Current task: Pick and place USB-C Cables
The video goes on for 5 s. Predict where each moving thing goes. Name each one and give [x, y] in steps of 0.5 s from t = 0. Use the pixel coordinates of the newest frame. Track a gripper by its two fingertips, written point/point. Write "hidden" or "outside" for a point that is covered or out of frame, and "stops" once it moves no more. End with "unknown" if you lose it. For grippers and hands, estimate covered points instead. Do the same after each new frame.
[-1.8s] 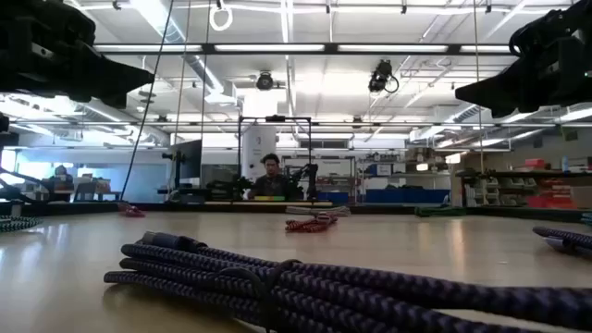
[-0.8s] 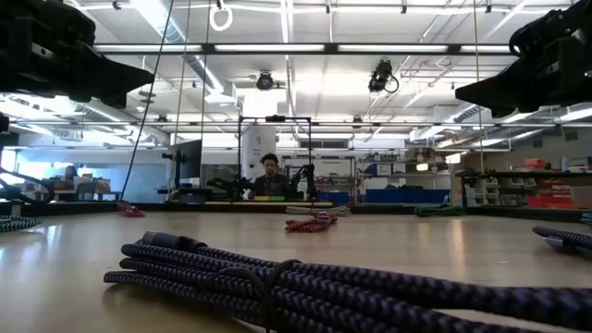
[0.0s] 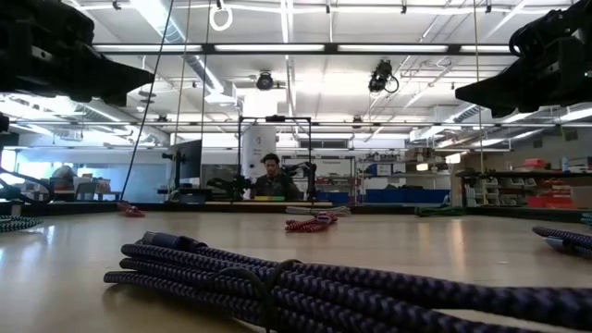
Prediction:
white braided cable bundle: [318, 211] [318, 211] [318, 211] [318, 211] [318, 211] [318, 211] [318, 211] [339, 158] [364, 92] [385, 39] hidden
robot's right gripper: [453, 96]/[453, 96] [453, 96]/[453, 96] [462, 24]/[462, 25] [469, 12]/[469, 13] [371, 4]/[371, 4] [328, 119]/[332, 123] [320, 197]/[332, 199] [327, 216]/[334, 217] [334, 167]/[335, 167] [423, 7]/[422, 9] outside

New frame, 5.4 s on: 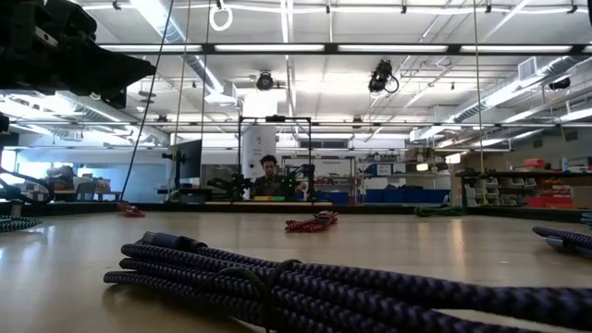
red braided cable bundle: [312, 222] [312, 222] [312, 222] [312, 222] [312, 222] [312, 222] [312, 222] [315, 222] [338, 184] [364, 130] hidden
robot's left gripper: [153, 70]/[151, 68] [153, 70]/[151, 68] [153, 68]/[151, 66] [152, 47]/[150, 45] [151, 40]/[149, 36] [146, 16]/[144, 12] [147, 20]/[146, 18] [148, 24]/[147, 22] [149, 27]/[148, 24] stops
robot's right gripper: outside outside outside outside outside [345, 67]/[333, 90] [293, 137]/[265, 144] [341, 220]/[311, 218] [352, 218]/[351, 218] [438, 63]/[437, 66] outside

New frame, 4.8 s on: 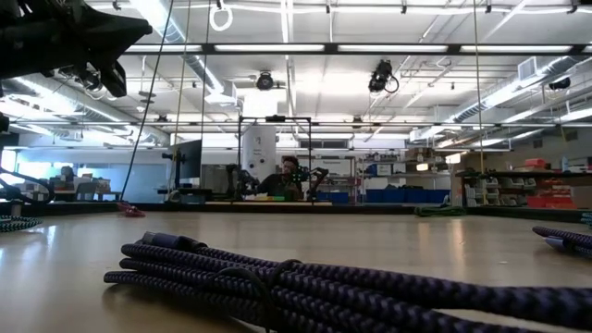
teal braided cable bundle: [15, 223] [15, 223] [15, 223] [15, 223] [15, 223] [15, 223] [15, 223] [15, 223] [84, 175] [200, 96] [304, 39]
robot's left gripper: [150, 28]/[149, 26] [155, 36]/[154, 33] [156, 38]/[155, 37] [164, 52]/[163, 52] [182, 62]/[182, 61] [72, 79]/[70, 71] outside outside outside [204, 98]/[205, 95] [315, 27]/[314, 24]
robot's right gripper: outside outside outside outside outside outside outside/[361, 2] [377, 16]/[368, 44] [382, 23]/[373, 50] [387, 13]/[377, 41] [376, 3]/[370, 32]

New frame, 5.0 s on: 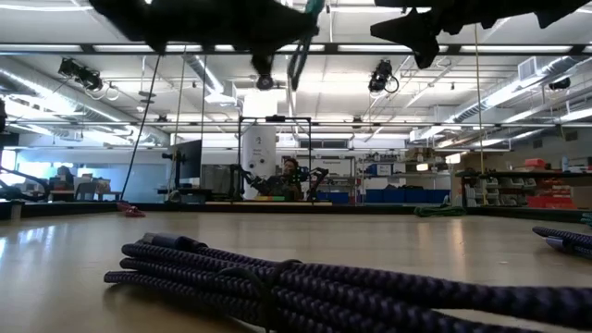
teal braided cable bundle: [304, 39] [356, 50] [375, 49] [468, 18] hidden hidden hidden hidden hidden hidden hidden
robot's left gripper: [315, 27]/[314, 24] [363, 43]/[363, 41] [372, 54]/[373, 49] [280, 136]/[283, 125] [258, 140]/[260, 131] [257, 140]/[259, 132] [255, 141]/[256, 133] [254, 141]/[257, 133] [257, 139]/[259, 130] [267, 132]/[269, 122] [266, 132]/[271, 121]
robot's right gripper: [376, 3]/[370, 32] [365, 9]/[364, 35] [366, 22]/[366, 25] outside outside outside outside outside outside [443, 1]/[448, 23] [418, 121]/[421, 127]

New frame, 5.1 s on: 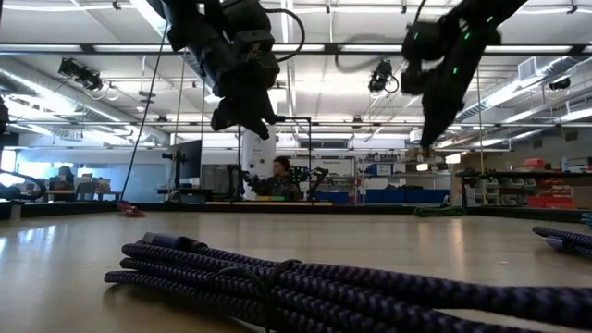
green braided cable bundle: [440, 211] [440, 211] [442, 211] [442, 211] [442, 211] [442, 211] [442, 211] [444, 211] [443, 213] [430, 220] [416, 226]
robot's left gripper: [266, 132]/[272, 120] [277, 123]/[284, 110] [281, 115]/[291, 100] [268, 117]/[278, 102] [264, 104]/[271, 86] [278, 99]/[287, 81] [284, 94]/[294, 76] [284, 93]/[294, 74] [283, 89]/[292, 69] [282, 89]/[291, 69] [277, 83]/[282, 67]
robot's right gripper: [421, 144]/[423, 147] [426, 204]/[421, 199] [413, 206]/[412, 206] [414, 166]/[414, 166] [433, 195]/[427, 192] [434, 217]/[425, 213] [415, 208]/[409, 204] [416, 209]/[412, 206] [423, 216]/[422, 216] [409, 183]/[409, 183] [426, 17]/[426, 17]

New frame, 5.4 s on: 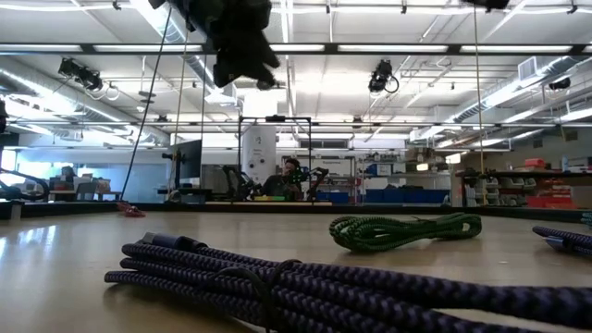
green braided cable bundle: [405, 231] [411, 225] [417, 220] hidden hidden hidden hidden hidden hidden hidden hidden
robot's left gripper: [270, 78]/[274, 64] [230, 37]/[230, 17] [211, 21]/outside [219, 31]/[215, 14] [228, 25]/[224, 8] [233, 19]/[230, 0] [233, 18]/outside [233, 18]/outside [205, 80]/[214, 71] [129, 163]/[154, 161] [124, 194]/[155, 189]
robot's right gripper: outside [445, 165]/[421, 174] [441, 241]/[431, 240] [538, 1]/[534, 6] outside outside outside outside outside/[474, 1] [410, 36]/[418, 42] outside

